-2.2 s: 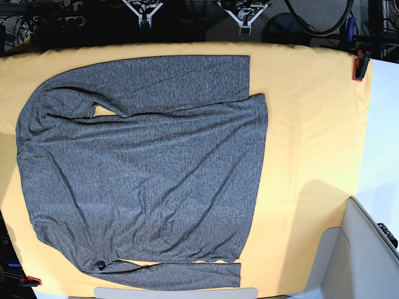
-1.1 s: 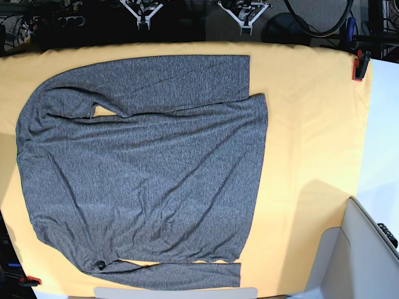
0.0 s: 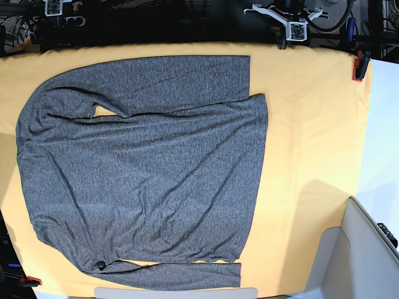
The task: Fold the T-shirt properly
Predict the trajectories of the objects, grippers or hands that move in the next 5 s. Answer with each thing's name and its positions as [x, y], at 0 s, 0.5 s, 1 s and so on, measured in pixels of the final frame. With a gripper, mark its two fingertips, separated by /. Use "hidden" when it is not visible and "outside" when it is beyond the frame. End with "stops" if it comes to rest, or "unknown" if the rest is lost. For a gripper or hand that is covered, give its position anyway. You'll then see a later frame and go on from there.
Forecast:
grey long-sleeved T-shirt: [142, 168] [142, 168] [142, 168] [142, 168] [142, 168] [142, 168] [142, 168] [140, 166] [139, 173] [140, 186] [141, 187]
robot's left gripper: [281, 43]/[280, 43] [252, 54]/[251, 54] [250, 90]/[249, 89] [274, 94]/[266, 92] [275, 89]/[267, 88] [271, 73]/[264, 73] [240, 67]/[234, 68] [232, 64]/[231, 64] [233, 79]/[232, 79] [238, 135]/[237, 135] [259, 150]/[258, 150]
robot's right gripper: [60, 22]/[60, 22] [31, 51]/[31, 51] outside [32, 78]/[24, 74] [49, 96]/[44, 91] [56, 92]/[56, 92] [57, 92]/[56, 92] [54, 90]/[54, 89] [40, 93]/[40, 92] [69, 142]/[69, 141] [63, 150]/[63, 149]

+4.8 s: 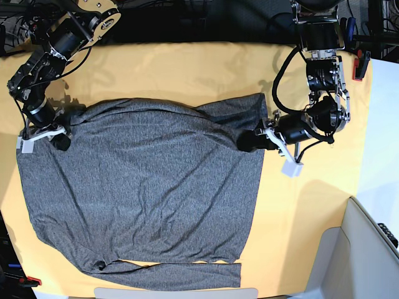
robot's left gripper: [242, 145]/[242, 145] [255, 144]/[255, 144] [251, 129]/[245, 130] [250, 122]/[244, 123] [254, 123]/[247, 124] [254, 122]/[248, 124] [254, 119]/[248, 120] [253, 111]/[246, 112] [252, 103]/[246, 103] [251, 93]/[245, 93] [251, 88]/[244, 88]
robot's right gripper: [68, 148]/[68, 148] [60, 150]/[60, 150] [67, 150]/[56, 144] [40, 149]/[25, 140] [33, 134]/[30, 121] [24, 143]/[27, 126] [18, 138]/[27, 119] [27, 127]/[36, 108] [30, 116]/[39, 98] [33, 106]/[42, 90] [32, 77]/[41, 60]

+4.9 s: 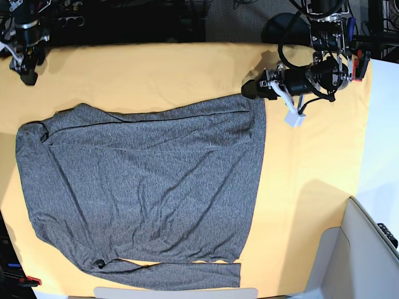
robot's left gripper: [251, 90]/[244, 90] [250, 84]/[243, 84] [250, 81]/[243, 81] [250, 80]/[243, 80] [250, 80]/[244, 80] [255, 67]/[247, 66] [249, 56]/[240, 54] [255, 41]/[246, 40] [262, 26]/[254, 25] stops
robot's right gripper: [33, 83]/[42, 66] [18, 96]/[28, 80] [35, 128]/[48, 112] [40, 135]/[53, 120] [43, 134]/[52, 119] [45, 106]/[55, 90] [41, 98]/[50, 80] [51, 117]/[56, 99] [52, 101]/[57, 83] [50, 118]/[58, 99] [56, 147]/[65, 127]

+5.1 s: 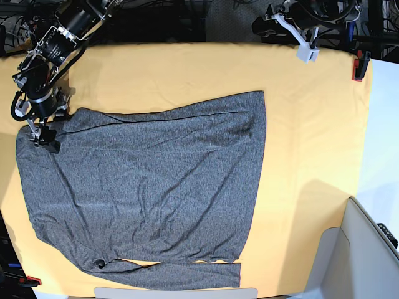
grey long-sleeved T-shirt: [140, 188] [140, 188] [140, 188] [140, 188] [140, 188] [140, 188] [140, 188] [140, 185] [141, 175] [141, 161] [141, 153]
robot's left gripper: [263, 28]/[255, 28] [264, 40]/[256, 40] [265, 43]/[256, 42] [267, 58]/[259, 57] [273, 100]/[265, 101] [261, 110]/[256, 114] [245, 114]/[239, 118] [240, 122]/[240, 123] [259, 102]/[258, 102] [259, 77]/[259, 77] [257, 66]/[256, 66]
robot's right gripper: [58, 152]/[67, 132] [46, 143]/[55, 123] [37, 149]/[46, 129] [43, 140]/[46, 133] [50, 139]/[51, 138] [50, 139]/[51, 138] [50, 139]/[51, 138] [52, 136]/[53, 134] [39, 117]/[39, 115] [37, 97]/[37, 96] [34, 87]/[34, 86]

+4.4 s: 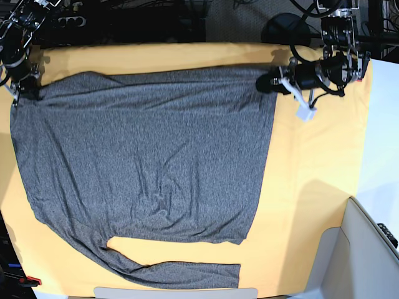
grey long-sleeved T-shirt: [142, 164] [141, 155] [140, 146] [139, 148] [139, 159] [139, 161] [139, 163] stops
robot's left gripper: [260, 86]/[259, 86] [258, 68]/[257, 68] [256, 56]/[256, 56] [256, 72]/[255, 72] [258, 97]/[258, 97] [260, 102]/[259, 102] [259, 113]/[258, 113] [262, 115]/[262, 115] [265, 113]/[262, 114] stops
robot's right gripper: [36, 102]/[37, 101] [34, 92]/[34, 91] [36, 75]/[36, 74] [26, 108]/[26, 107] [49, 123]/[49, 122] [51, 123]/[51, 122] [45, 132]/[45, 130] [48, 134]/[47, 133] [52, 136]/[52, 132] [61, 151]/[59, 137] [48, 158]/[46, 144]

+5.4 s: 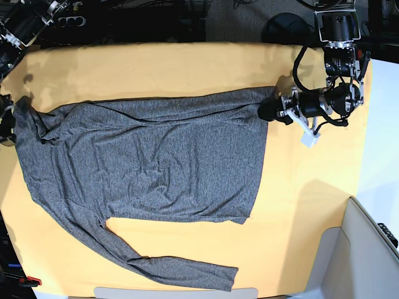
grey long-sleeved T-shirt: [140, 165] [140, 165] [141, 165] [141, 166] [141, 163] [141, 155] [141, 147] [141, 141] [140, 135] stops
robot's left gripper: [267, 111]/[261, 113] [270, 111]/[264, 113] [270, 111]/[264, 113] [269, 107]/[264, 109] [254, 105]/[248, 107] [254, 96]/[253, 97] [269, 78]/[268, 79] [273, 67]/[272, 68] [273, 66]/[269, 68] [274, 66]/[269, 68] [285, 67]/[280, 68]
robot's right gripper: [17, 147]/[17, 132] [14, 121]/[18, 107] [27, 135]/[30, 121] [37, 136]/[38, 127] [43, 131]/[43, 129] [38, 118]/[38, 116] [28, 96]/[28, 95] [22, 83]/[22, 81] [23, 83]/[24, 80] [22, 90]/[23, 78] [9, 78]/[11, 66]

